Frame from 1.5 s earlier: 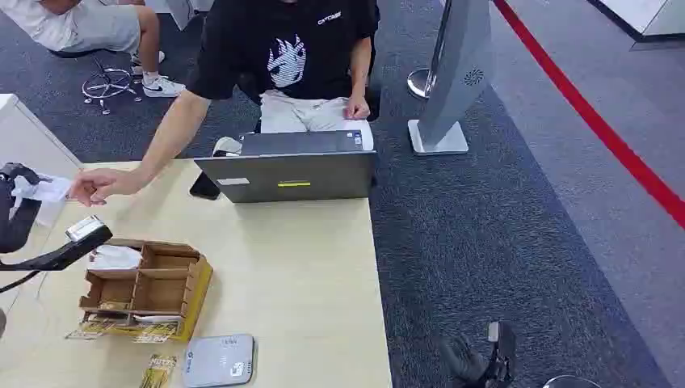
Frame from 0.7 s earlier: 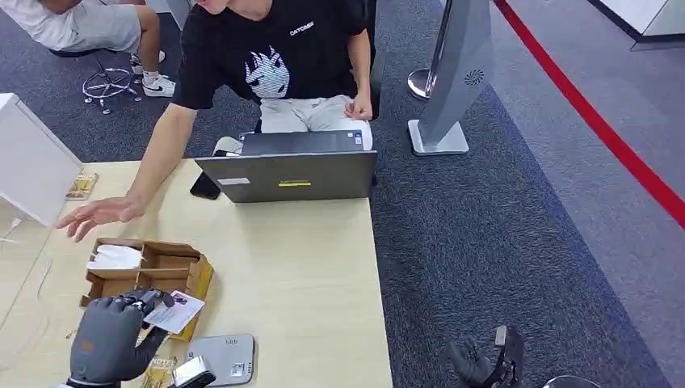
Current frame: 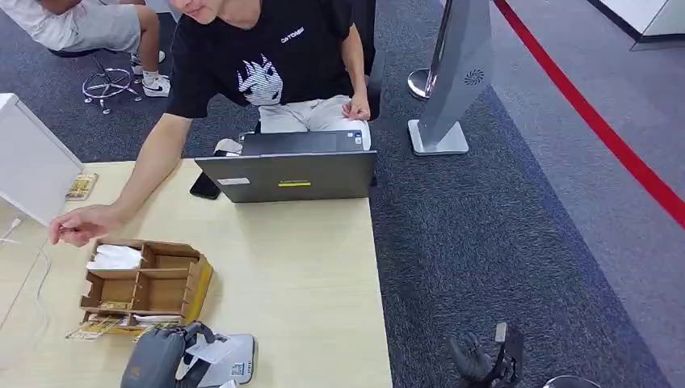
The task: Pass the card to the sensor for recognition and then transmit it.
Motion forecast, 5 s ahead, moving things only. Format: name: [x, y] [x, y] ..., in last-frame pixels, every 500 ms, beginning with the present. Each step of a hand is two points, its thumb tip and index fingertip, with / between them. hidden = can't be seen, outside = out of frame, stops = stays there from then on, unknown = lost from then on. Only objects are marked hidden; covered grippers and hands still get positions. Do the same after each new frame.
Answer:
white ID card: [213, 349] [206, 359] [199, 368] [197, 359] [171, 309] [109, 247] [93, 220] [77, 193] [75, 200] stops
yellow hotel card: [156, 333] [147, 335] [138, 338] [140, 332] hidden [140, 332] stops
brown and yellow organizer box: [147, 290] [139, 292] [132, 294] stops
left robot hand: [209, 357]/[212, 339] [201, 365]/[203, 350] [194, 374]/[195, 361] [192, 365]/[194, 352] [166, 317]/[171, 300] [111, 262]/[109, 241] [123, 272]/[110, 227] [135, 282]/[111, 213] [170, 311]/[155, 243] [183, 335]/[167, 268] [142, 350]/[114, 282]
human hand on the left: [62, 236]/[52, 241] [82, 238]/[63, 249] [103, 240]/[73, 257] [95, 230]/[72, 244] [102, 201]/[82, 205] [119, 229]/[96, 230] [107, 206]/[87, 208] [95, 182]/[77, 187] [123, 189]/[110, 191] [138, 193]/[131, 194] [139, 193]/[133, 195]

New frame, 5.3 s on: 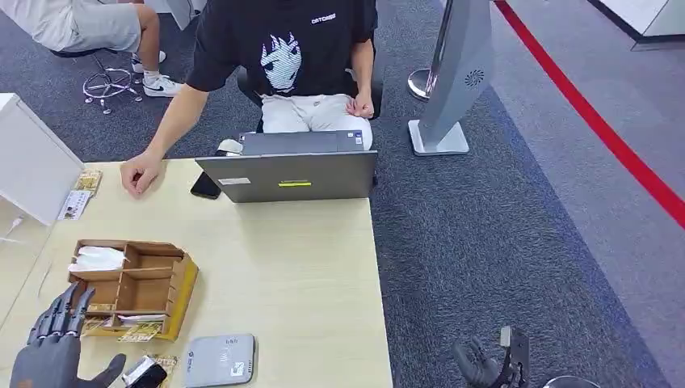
yellow hotel card: [140, 332] [140, 332] [140, 332] [140, 332] [140, 332] [140, 332] [140, 332] [138, 329] [132, 324] [88, 270] [52, 222]
left robot hand: [123, 357]/[92, 288] [117, 354]/[103, 285] [120, 351]/[117, 283] [133, 352]/[137, 285] [147, 358]/[154, 290] [147, 356]/[149, 289] [135, 352]/[134, 284] [128, 335]/[131, 319] [118, 326]/[125, 314] [66, 271]/[81, 252] [27, 227]/[36, 210]
right robot hand: [474, 340]/[457, 346] [471, 337]/[454, 345] [468, 335]/[451, 344] [464, 334]/[447, 343] [461, 331]/[445, 341] [460, 332]/[444, 341] [461, 334]/[444, 343] [461, 335]/[444, 343] [461, 337]/[444, 343] [460, 338]/[443, 344] [456, 338]/[439, 346]
human hand on the left: [139, 193]/[133, 195] [139, 192]/[133, 194] [139, 192]/[133, 193] [139, 192]/[133, 193] [139, 192]/[133, 193] [138, 196]/[125, 197] [175, 233]/[147, 249] [177, 234]/[147, 250] [178, 233]/[147, 250] [165, 222]/[119, 238] [80, 205]/[68, 214]

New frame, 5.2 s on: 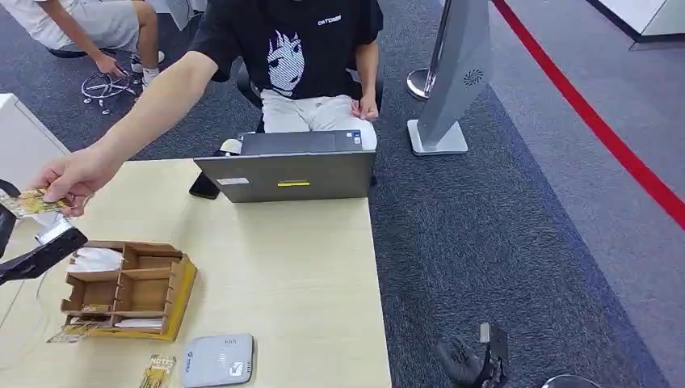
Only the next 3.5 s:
yellow hotel card: [37, 203] [55, 196] [73, 190] [82, 187] stops
right robot hand: [455, 339]/[438, 346] [459, 344]/[441, 351] [462, 349]/[444, 356] [462, 350]/[444, 355] [455, 347]/[440, 347] [457, 345]/[443, 342] [456, 349]/[446, 346] [462, 379]/[452, 374]
human hand on the left: [46, 198]/[48, 205] [66, 193]/[62, 198] [86, 188]/[75, 191] [97, 185]/[82, 189] [93, 188]/[79, 196] [91, 187]/[73, 196] [86, 194]/[67, 191] [81, 192]/[67, 194]

